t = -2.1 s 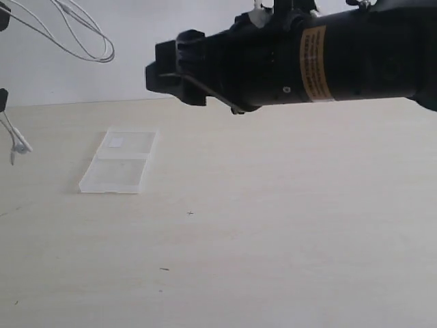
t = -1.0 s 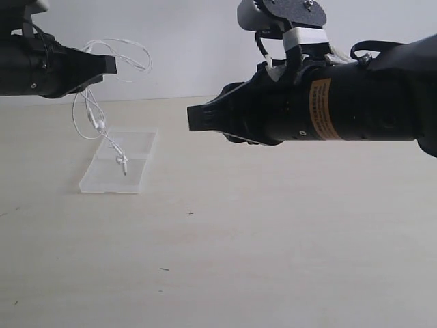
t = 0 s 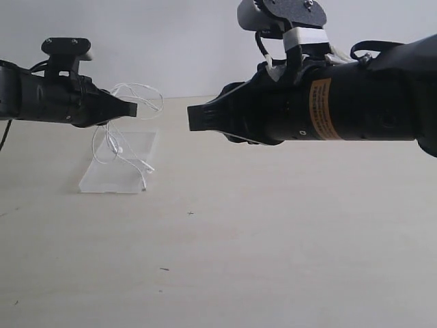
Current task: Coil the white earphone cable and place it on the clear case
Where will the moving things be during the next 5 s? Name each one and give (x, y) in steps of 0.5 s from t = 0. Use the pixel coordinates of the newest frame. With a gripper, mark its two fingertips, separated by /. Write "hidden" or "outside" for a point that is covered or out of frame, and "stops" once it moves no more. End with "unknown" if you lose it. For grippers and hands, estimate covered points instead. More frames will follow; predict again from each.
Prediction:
white earphone cable: (124, 127) (123, 124) (119, 131) (119, 138) (119, 145) (120, 150) (122, 153) (124, 154) (123, 153) (120, 152) (116, 156)
robot's left gripper: (127, 110)/(128, 110) (129, 94)/(129, 94) (120, 124)/(121, 124) (124, 139)/(124, 139) (126, 133)/(127, 133) (127, 141)/(128, 142) (125, 141)/(126, 141) (117, 136)/(133, 145) (115, 131)/(131, 141) (108, 130)/(124, 139) (98, 136)/(115, 146)

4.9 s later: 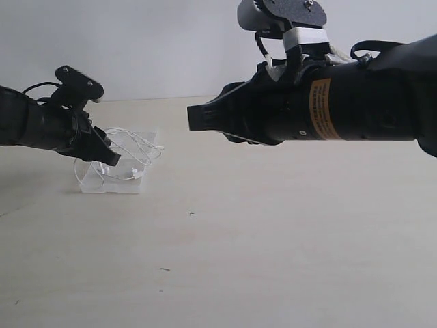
robot's left gripper: (98, 136)/(115, 146) (94, 138)/(112, 148) (90, 142)/(107, 152) (77, 145)/(95, 156) (71, 101)/(92, 110) (95, 116)/(96, 116) (102, 128)/(113, 130) (101, 166)/(111, 168) (97, 123)/(108, 126) (69, 73)/(69, 73) outside

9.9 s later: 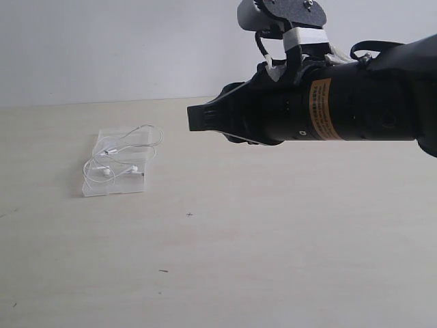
robot's right gripper: (196, 116)/(212, 114) (196, 117)/(212, 115) (196, 117)/(212, 115) (196, 117)/(212, 115) (196, 117)/(212, 115) (196, 117)/(212, 115) (196, 117)/(212, 115) (196, 117)/(212, 115) (196, 117)/(212, 115) (196, 117)/(212, 115) (260, 74)/(277, 68)

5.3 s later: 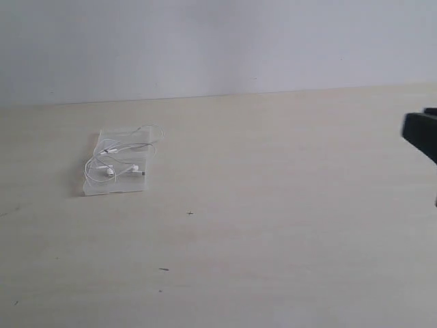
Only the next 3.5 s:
robot's right gripper: (399, 127)/(417, 122) outside outside outside outside outside stops

